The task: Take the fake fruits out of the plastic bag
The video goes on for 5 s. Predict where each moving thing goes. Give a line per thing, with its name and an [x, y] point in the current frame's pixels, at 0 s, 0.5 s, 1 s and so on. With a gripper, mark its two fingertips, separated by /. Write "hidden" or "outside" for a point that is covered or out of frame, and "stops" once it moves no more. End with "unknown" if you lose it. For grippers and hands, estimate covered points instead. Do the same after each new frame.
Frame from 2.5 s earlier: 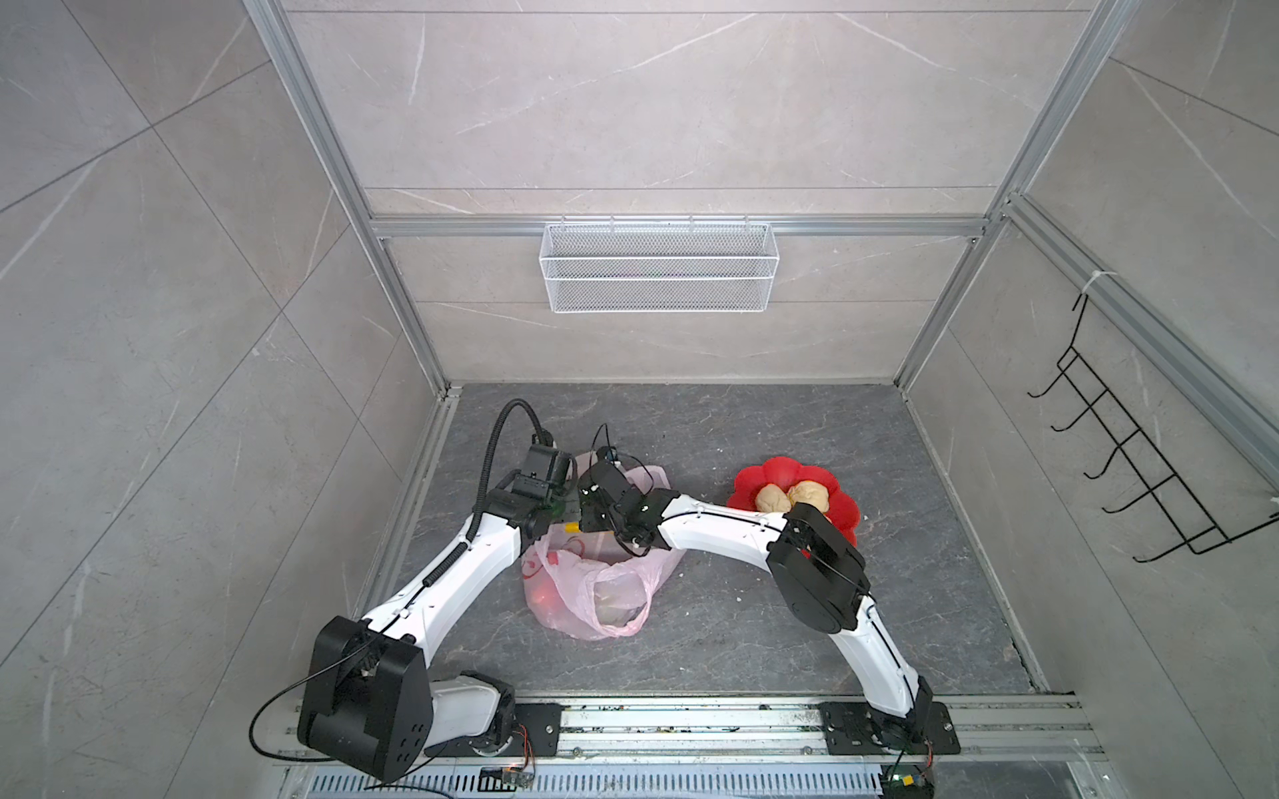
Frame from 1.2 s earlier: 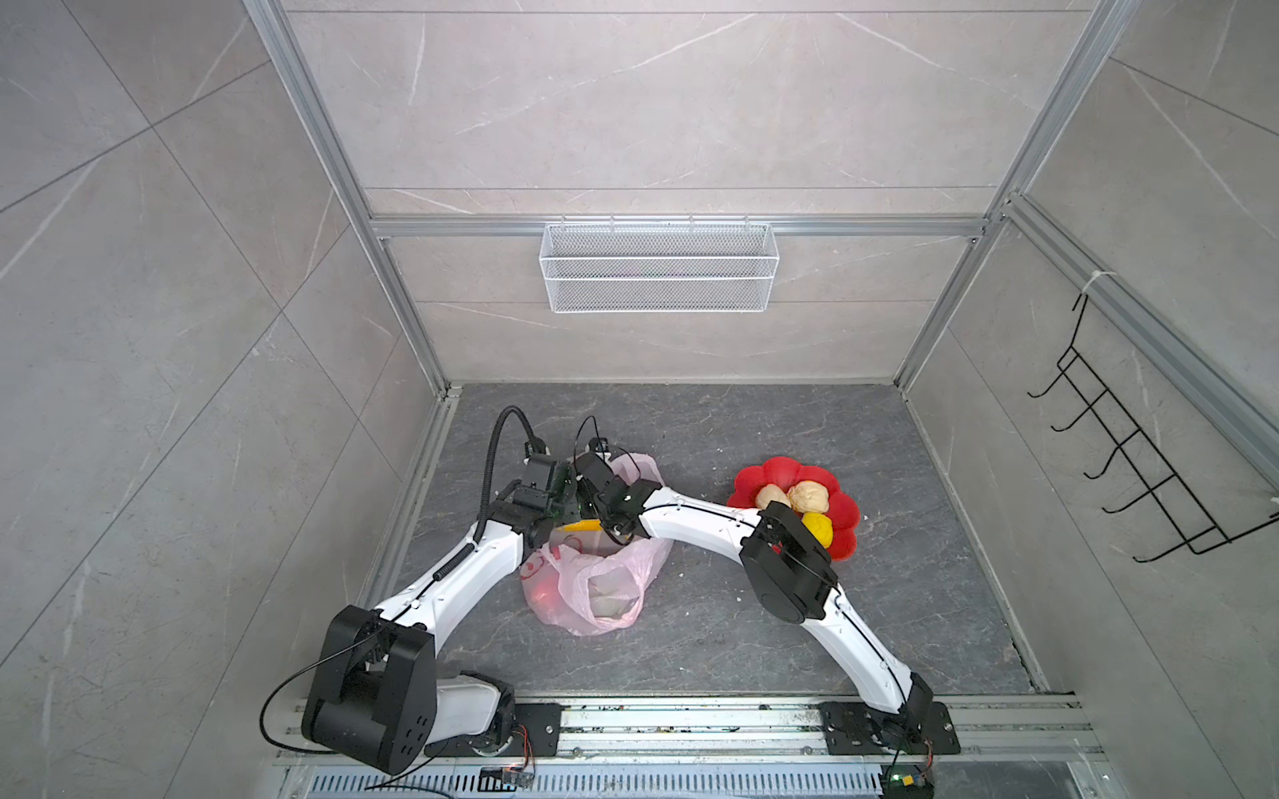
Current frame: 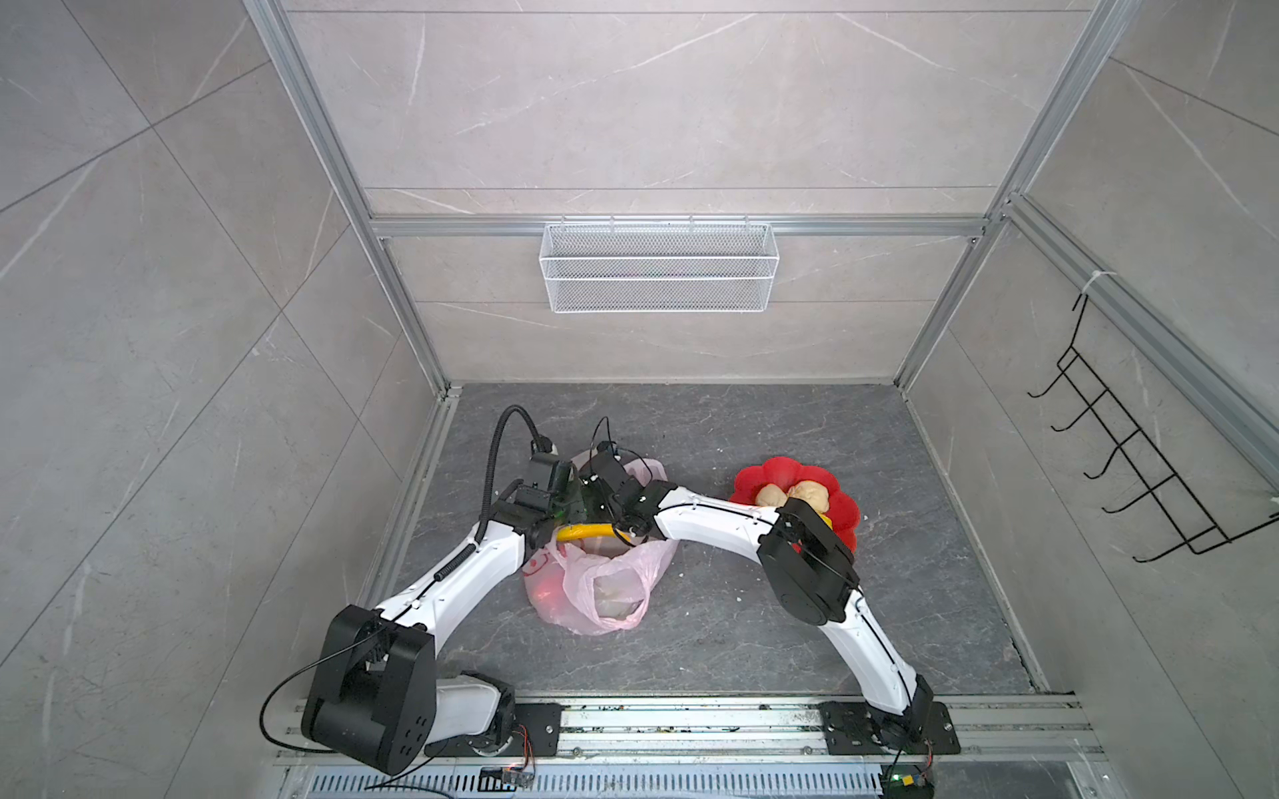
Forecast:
pink plastic bag: [598, 553] [602, 551] [602, 551] [614, 544] [625, 535] [630, 525] stops
round bumpy green fruit: hidden hidden [616, 499] hidden hidden [765, 521] stops
yellow banana: [592, 531] [594, 533] [596, 531] [609, 527] [622, 521] [632, 511] stops
left gripper: [570, 507]/[574, 511] [576, 503]/[580, 507] [578, 501]/[582, 505] [589, 485]/[592, 490] [601, 468]/[603, 474] [614, 453]/[616, 459] [616, 453]/[618, 459] [617, 452]/[618, 461] [611, 443]/[611, 463] [602, 443]/[603, 475] [590, 487]/[596, 524]
right gripper: [576, 503]/[586, 481] [586, 515]/[592, 489] [605, 513]/[611, 485] [681, 509]/[696, 489] [743, 509]/[766, 496] [751, 527]/[777, 515] [749, 533]/[777, 521] [747, 537]/[777, 525] [744, 538]/[781, 525] [740, 534]/[785, 521] [742, 513]/[782, 501]

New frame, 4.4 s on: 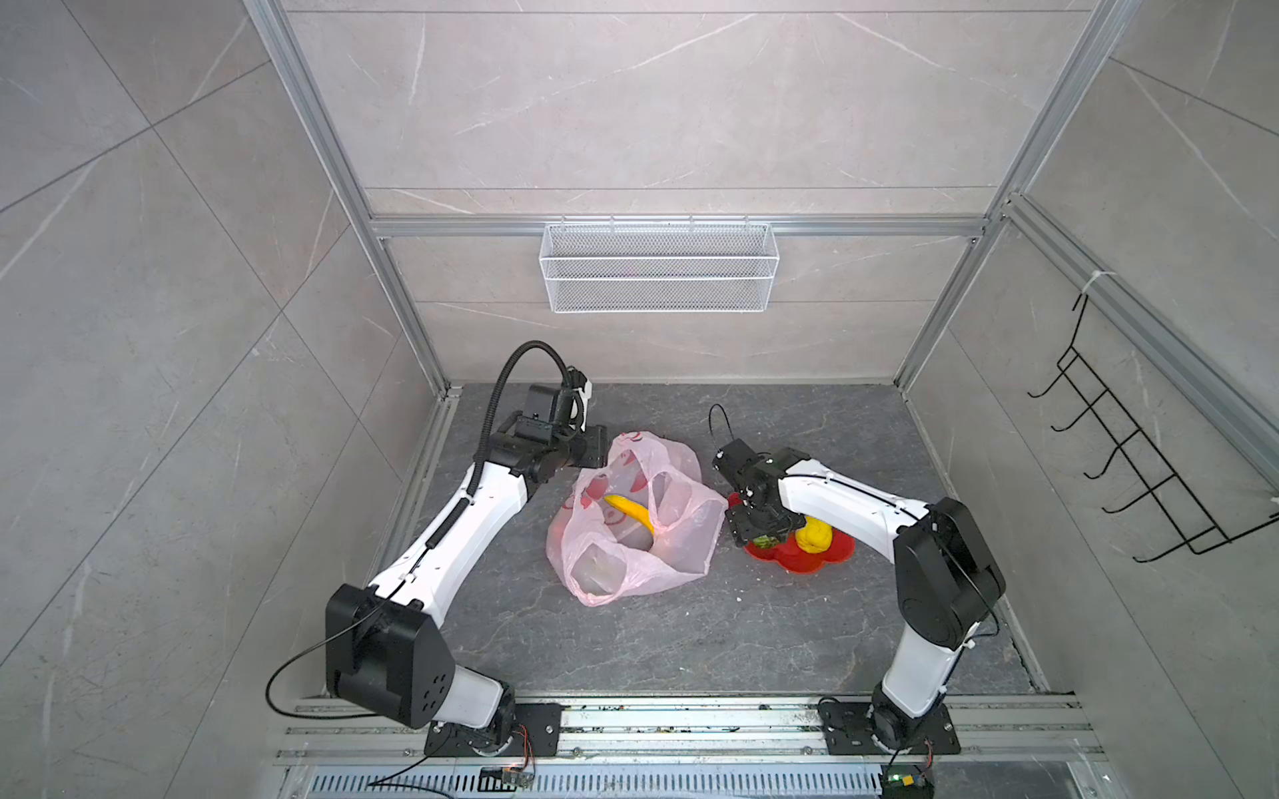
left gripper: [605, 433]/[605, 463] [588, 481]/[594, 519] [598, 507]/[605, 543] [614, 497]/[621, 527] [600, 527]/[602, 535] [579, 479]/[580, 485] [576, 480]/[576, 486] [578, 524]/[579, 530] [572, 529]/[574, 535] [575, 524]/[577, 530] [578, 521]/[580, 527]
right gripper: [739, 539]/[785, 525] [743, 513]/[783, 501] [737, 509]/[775, 497] [735, 507]/[773, 495] [727, 497]/[757, 481] [707, 499]/[717, 466] [671, 510]/[670, 474] [647, 531]/[641, 496] [618, 547]/[610, 511] [607, 539]/[605, 501] [604, 531]/[605, 493]

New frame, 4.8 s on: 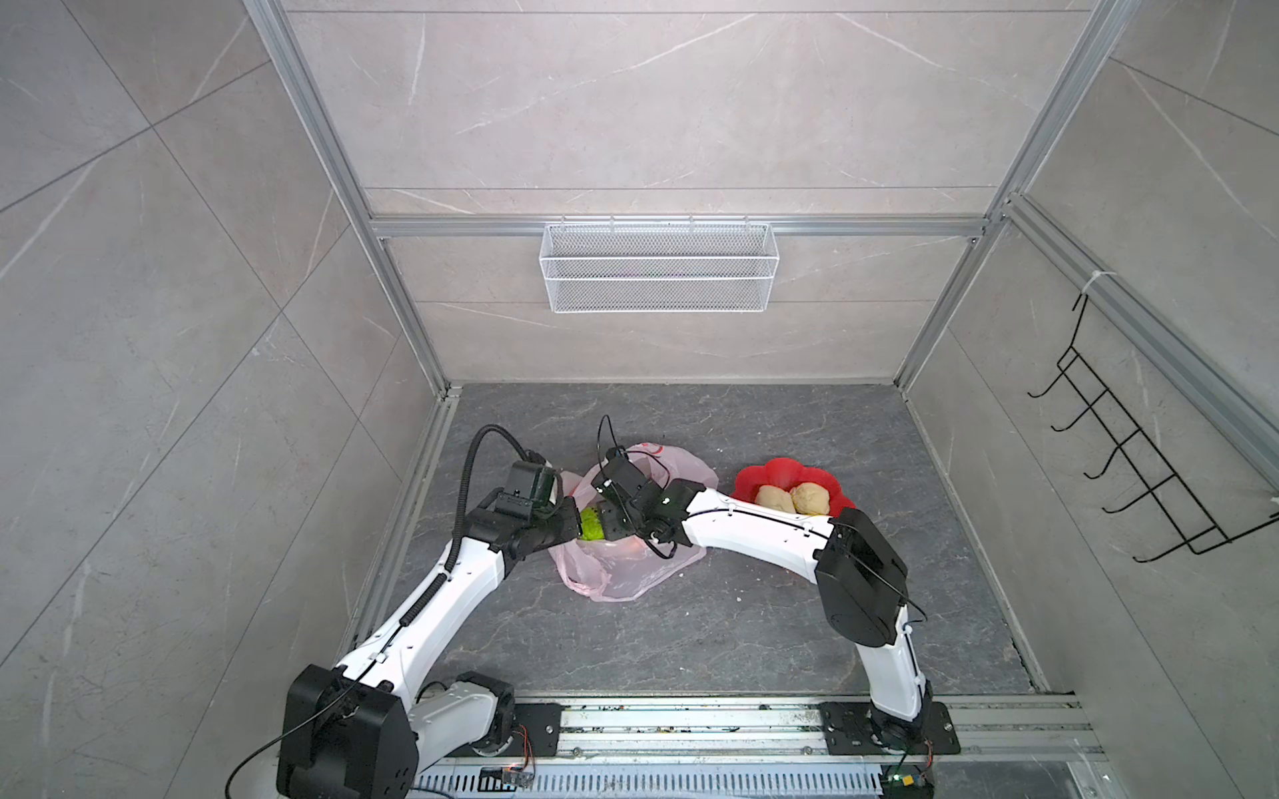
right gripper: [605, 533]/[605, 495] [603, 528]/[605, 490] [600, 523]/[605, 486] [597, 518]/[603, 482] [594, 515]/[602, 480] [594, 511]/[602, 479] [594, 508]/[602, 479] [594, 507]/[602, 479] [598, 509]/[605, 479] [608, 510]/[613, 479] [619, 513]/[625, 481]

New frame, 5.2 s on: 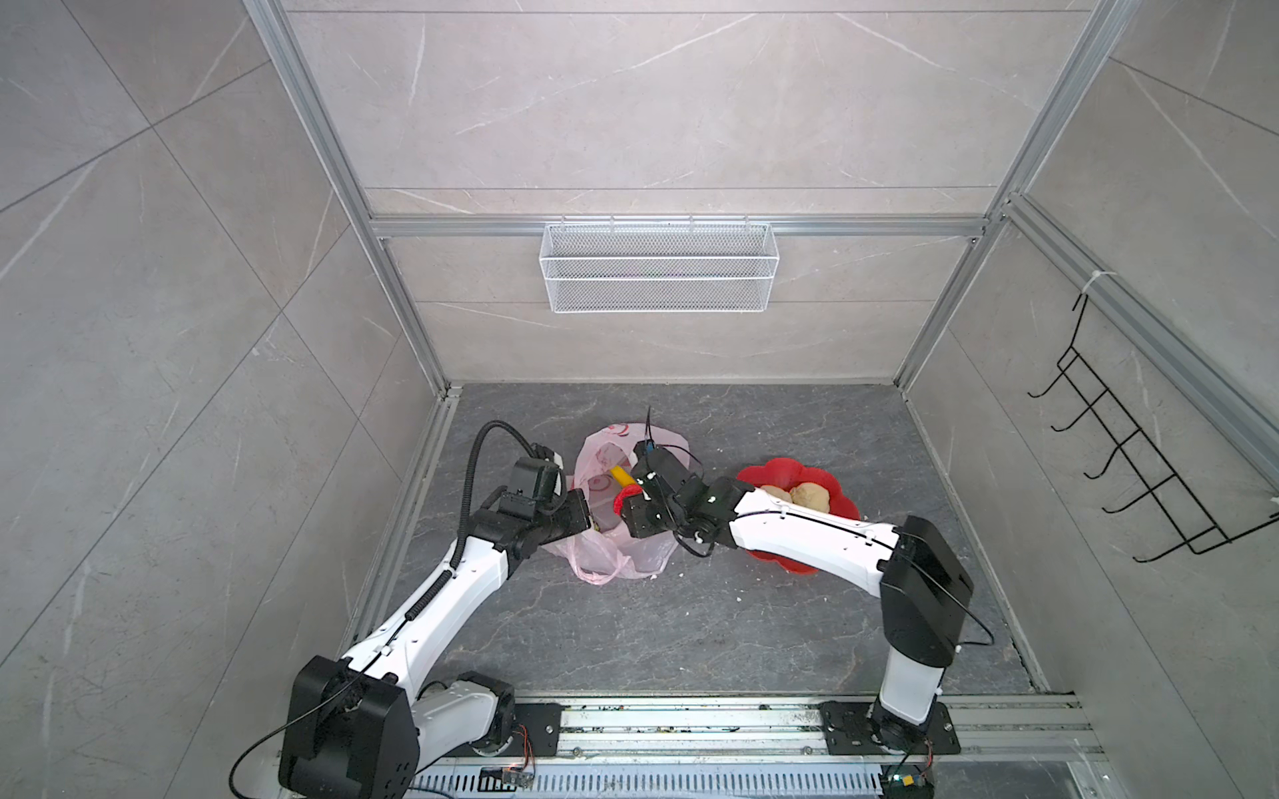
pink plastic bag: [626, 503] [627, 503] [627, 503] [629, 503] [630, 503] [630, 503] [630, 503] [631, 506] [630, 511] [624, 521] [616, 533]
red apple: [630, 501] [677, 499] hidden hidden hidden hidden hidden hidden hidden [783, 473] [783, 473]
left gripper: [586, 511]/[588, 517] [586, 511]/[588, 517] [586, 511]/[588, 517] [585, 512]/[587, 518] [583, 513]/[586, 519] [583, 514]/[586, 520] [583, 515]/[586, 521] [581, 518]/[583, 524] [580, 524]/[580, 530] [578, 533]/[578, 539] [568, 548]/[568, 554]
right gripper: [626, 517]/[632, 485] [674, 515]/[681, 483] [739, 505]/[755, 479] [756, 491]/[777, 473] [773, 477]/[799, 467] [772, 478]/[800, 468] [772, 479]/[801, 469] [771, 477]/[805, 467] [770, 481]/[798, 463] [701, 514]/[702, 481] [613, 538]/[604, 511]

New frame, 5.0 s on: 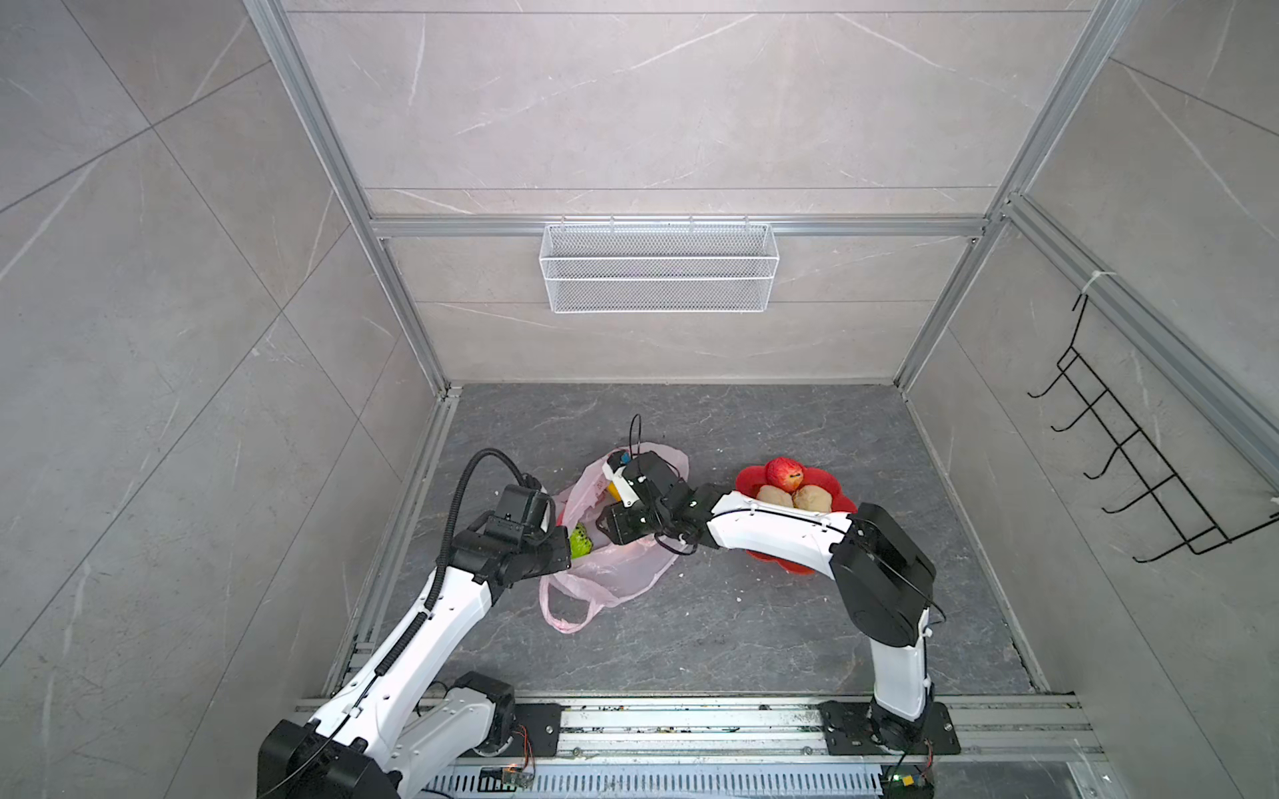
green grape bunch: [580, 541] [578, 545] hidden hidden hidden hidden hidden [573, 526] [575, 521] [593, 521] [623, 516]
right gripper: [608, 539]/[598, 513] [586, 551]/[574, 525] [576, 556]/[564, 529] [567, 559]/[556, 533] [562, 559]/[552, 537] [560, 557]/[552, 539] [565, 551]/[557, 532] [572, 542]/[562, 521] [577, 535]/[569, 513] [593, 535]/[585, 513] [623, 530]/[617, 508]

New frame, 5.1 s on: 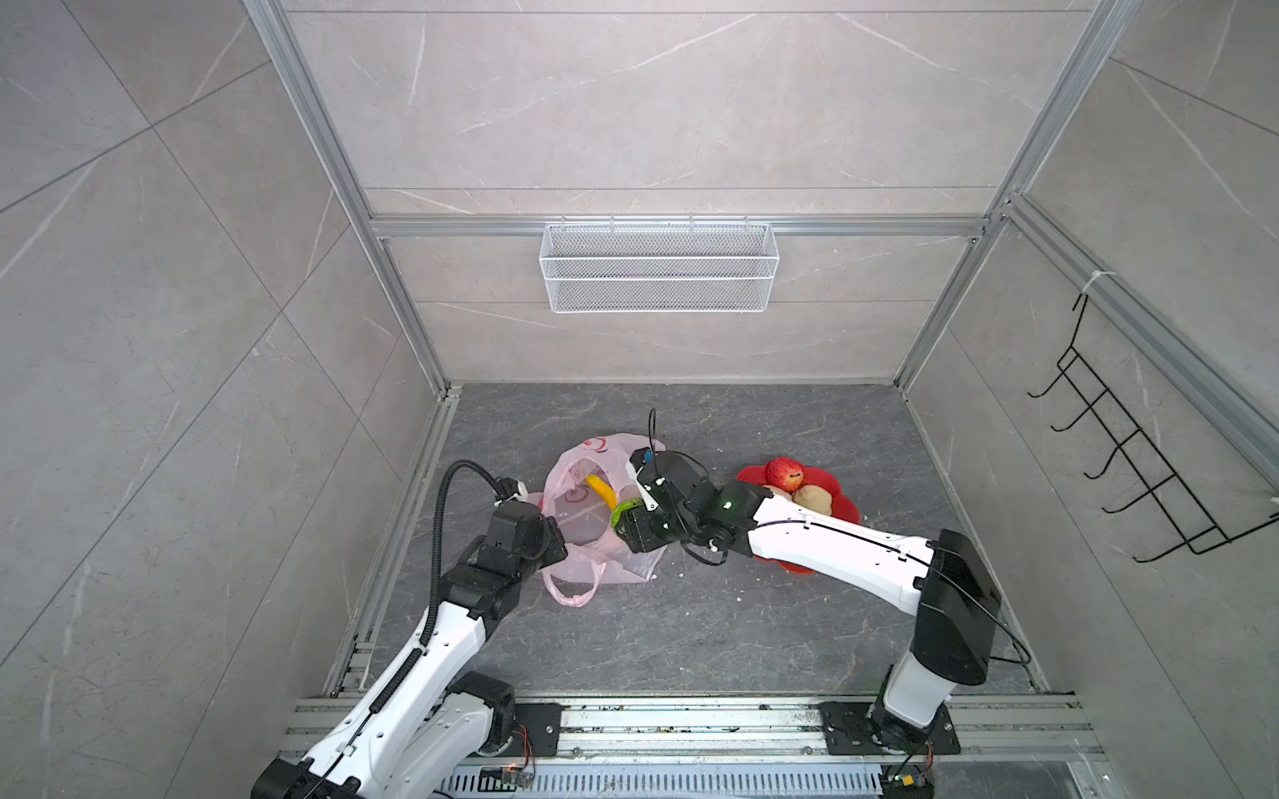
green grape bunch: [627, 515] [690, 495] [741, 487] [751, 495] stops
right gripper: [627, 529]/[621, 507] [685, 511]/[685, 487] [728, 500]/[744, 480] [734, 505]/[759, 489] [735, 510]/[762, 496] [733, 511]/[764, 496] [730, 513]/[766, 497] [729, 509]/[766, 493] [711, 505]/[739, 487] [620, 525]/[616, 497] [581, 528]/[582, 498]

